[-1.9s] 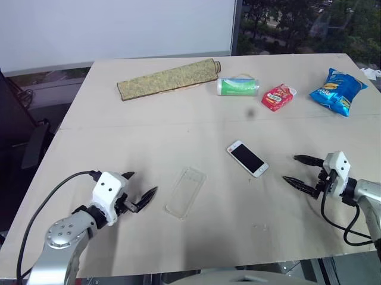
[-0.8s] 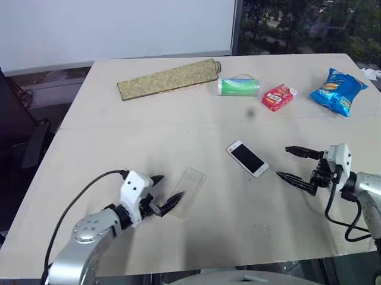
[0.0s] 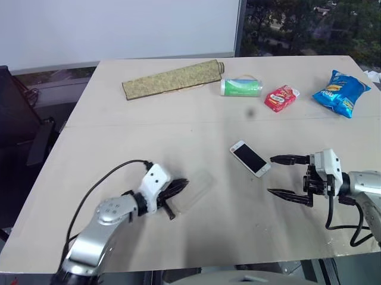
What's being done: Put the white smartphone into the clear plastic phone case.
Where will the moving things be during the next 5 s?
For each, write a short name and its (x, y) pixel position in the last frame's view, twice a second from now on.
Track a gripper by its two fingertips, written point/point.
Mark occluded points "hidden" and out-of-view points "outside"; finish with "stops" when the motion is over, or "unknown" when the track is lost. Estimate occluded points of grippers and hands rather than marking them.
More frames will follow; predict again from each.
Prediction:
white smartphone: (248, 159) (248, 159) (248, 158) (248, 158) (248, 157) (251, 149) (258, 142) (262, 141) (262, 138) stops
clear plastic phone case: (192, 192) (213, 187) (224, 185) (226, 183) (227, 181) (227, 181) (228, 181) (233, 174) (241, 171) (242, 186) (243, 186)
left gripper: (188, 179)/(189, 181) (218, 170)/(219, 180) (224, 162)/(226, 185) (208, 159)/(214, 185) (191, 157)/(202, 185) (200, 159)/(205, 186) (213, 163)/(211, 187) (222, 172)/(221, 175) (225, 163)/(225, 169) (213, 167)/(217, 183) (220, 161)/(223, 184)
right gripper: (270, 159)/(267, 189) (272, 152)/(264, 179) (270, 150)/(258, 173) (265, 154)/(254, 172) (261, 157)/(249, 172) (264, 149)/(252, 163) (272, 144)/(259, 157) (276, 143)/(262, 156) (275, 140)/(261, 153) stops

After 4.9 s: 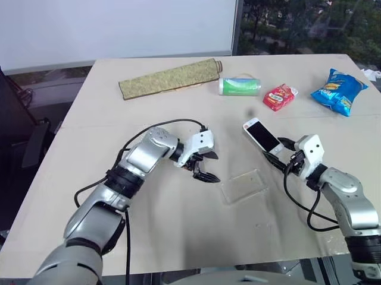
white smartphone: (263, 136) (264, 139) (264, 139) (265, 137) (266, 136) (262, 141) (254, 153) (251, 162) stops
clear plastic phone case: (243, 186) (243, 186) (246, 184) (228, 155) (217, 142) (228, 165) stops
left gripper: (218, 158)/(220, 181) (228, 171)/(233, 194) (231, 174)/(234, 184) (216, 150)/(216, 153) (205, 146)/(206, 143) (211, 160)/(218, 164) (207, 125)/(215, 145) (217, 125)/(218, 127) (225, 142)/(225, 145) (233, 160)/(233, 163) (236, 159)/(236, 162)
right gripper: (277, 138)/(263, 151) (278, 141)/(264, 154) (278, 140)/(264, 154) (279, 139)/(264, 152) (280, 137)/(265, 150) (277, 141)/(264, 156) (267, 148)/(260, 168) (263, 154)/(260, 177) (261, 157)/(257, 178) (258, 160)/(255, 180) (255, 162)/(252, 181)

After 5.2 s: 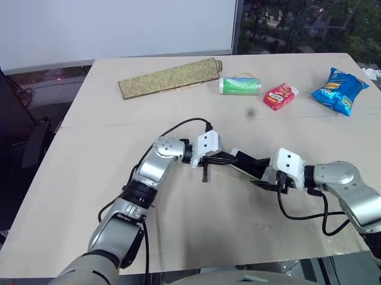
white smartphone: (250, 164) (250, 164) (250, 164) (247, 164) (246, 168) (246, 169) (246, 171) (246, 171) (246, 171) (241, 169) (234, 165)
left gripper: (238, 159)/(238, 161) (238, 159)/(238, 161) (238, 159)/(238, 162) (236, 153)/(235, 155) (235, 159)/(235, 161) (233, 161)/(232, 163) (232, 160)/(232, 162) (230, 155)/(230, 157) (216, 142)/(216, 144) (209, 158)/(209, 160) (210, 159)/(210, 162)
right gripper: (254, 162)/(251, 181) (261, 156)/(254, 180) (263, 160)/(255, 180) (261, 158)/(255, 180) (260, 160)/(255, 182) (259, 162)/(254, 184) (259, 164)/(254, 187) (262, 164)/(258, 185) (273, 176)/(274, 179) (265, 174)/(265, 177) (256, 169)/(256, 172)

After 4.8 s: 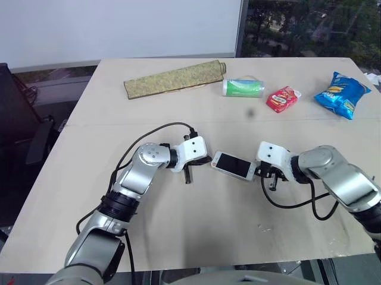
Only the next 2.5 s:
white smartphone: (234, 166) (233, 165) (233, 165) (229, 164) (227, 167) (226, 167)
clear plastic phone case: (233, 167) (232, 166) (232, 166) (228, 166) (227, 168) (225, 168)
left gripper: (212, 159)/(211, 161) (208, 160)/(208, 163) (239, 144)/(239, 147) (232, 162)/(232, 164) (228, 166)/(228, 169) (228, 166)/(227, 169)
right gripper: (254, 170)/(254, 173) (259, 167)/(260, 170) (254, 151)/(254, 153) (245, 167)/(245, 169) stops

